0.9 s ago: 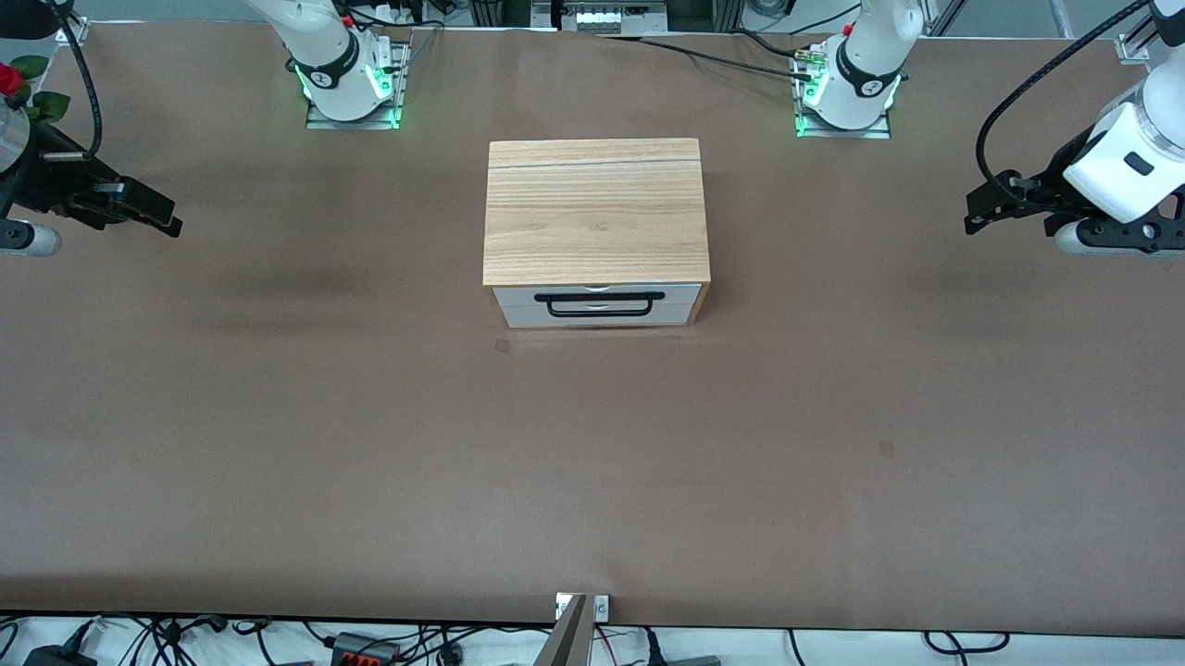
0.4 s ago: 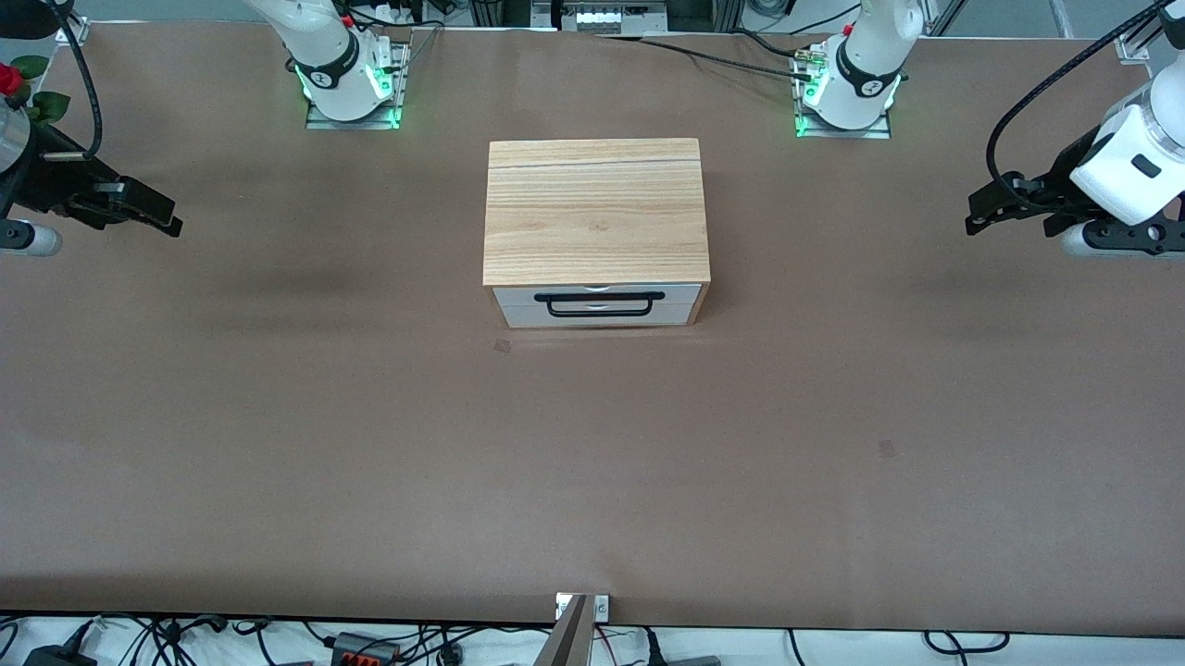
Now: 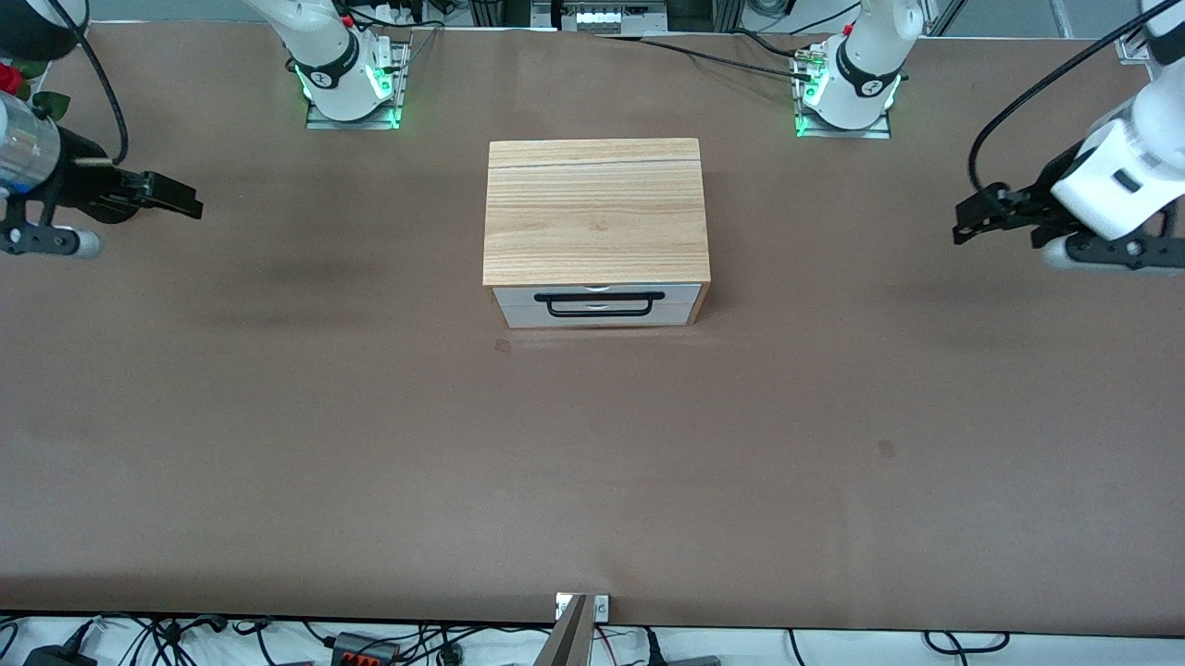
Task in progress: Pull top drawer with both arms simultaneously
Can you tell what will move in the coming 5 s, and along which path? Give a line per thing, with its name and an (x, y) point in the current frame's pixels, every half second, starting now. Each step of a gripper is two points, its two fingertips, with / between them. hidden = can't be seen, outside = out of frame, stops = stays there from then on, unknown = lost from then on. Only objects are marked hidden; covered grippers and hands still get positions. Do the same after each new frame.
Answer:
robot's left gripper: (957, 237)/(1029, 241) (817, 304)/(861, 309) (724, 330)/(742, 341) (636, 324)/(648, 331) (632, 326)/(641, 332) (641, 317)/(647, 322) (644, 303)/(647, 309) (642, 299)/(645, 305) (642, 302)/(644, 306) (641, 307)/(642, 310) (640, 322)/(642, 325)
robot's right gripper: (130, 205)/(196, 211) (253, 247)/(302, 244) (375, 296)/(398, 281) (512, 322)/(523, 298) (548, 324)/(554, 305) (554, 319)/(558, 307) (557, 311)/(558, 304) (557, 310)/(558, 305) (557, 310)/(558, 305) (555, 313)/(556, 308) (553, 327)/(555, 322)

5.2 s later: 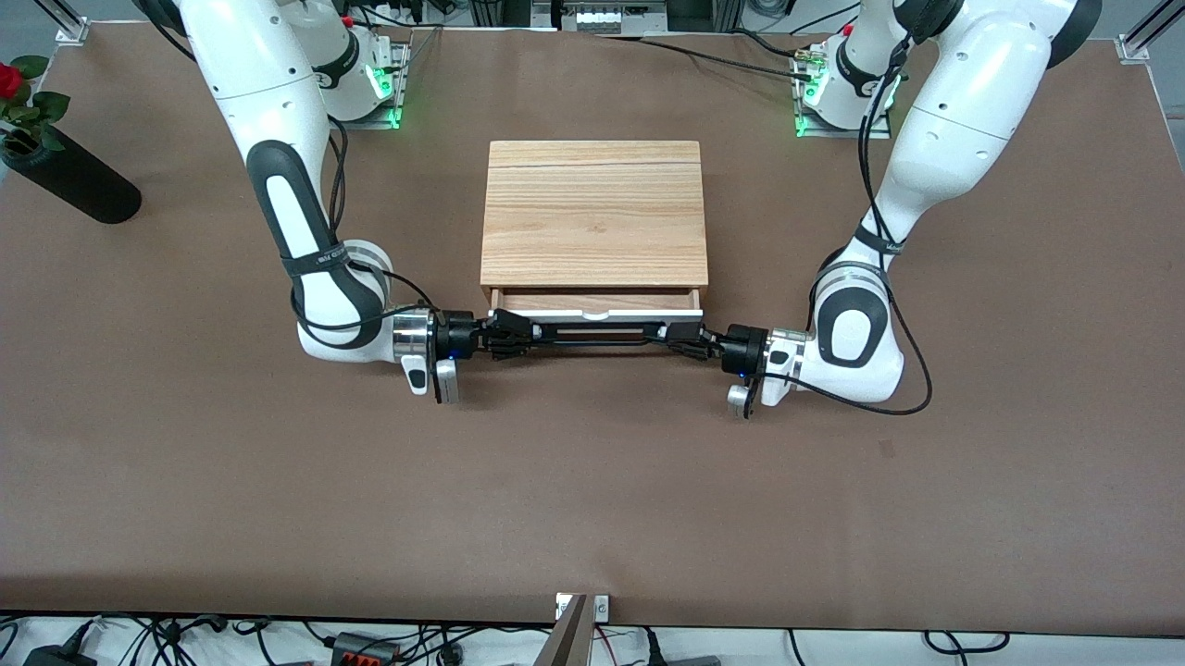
white-fronted wooden top drawer with black handle: (594, 259) (594, 277) (594, 287) stops
robot's left gripper: (642, 331)/(644, 335) (644, 353)/(646, 356) (645, 358)/(646, 361) (664, 378)/(670, 386) (688, 393)/(697, 408) (737, 392)/(761, 416) (852, 349)/(894, 385) (988, 317)/(1053, 355) (1026, 282)/(1096, 319) (1002, 243)/(1073, 276) (993, 229)/(1063, 261)
robot's right gripper: (555, 338)/(556, 333) (556, 361)/(558, 357) (555, 370)/(557, 363) (541, 383)/(546, 360) (522, 389)/(532, 365) (441, 398)/(471, 371) (288, 364)/(336, 337) (160, 308)/(223, 281) (112, 237)/(183, 230) (100, 233)/(168, 239) (80, 232)/(147, 241)

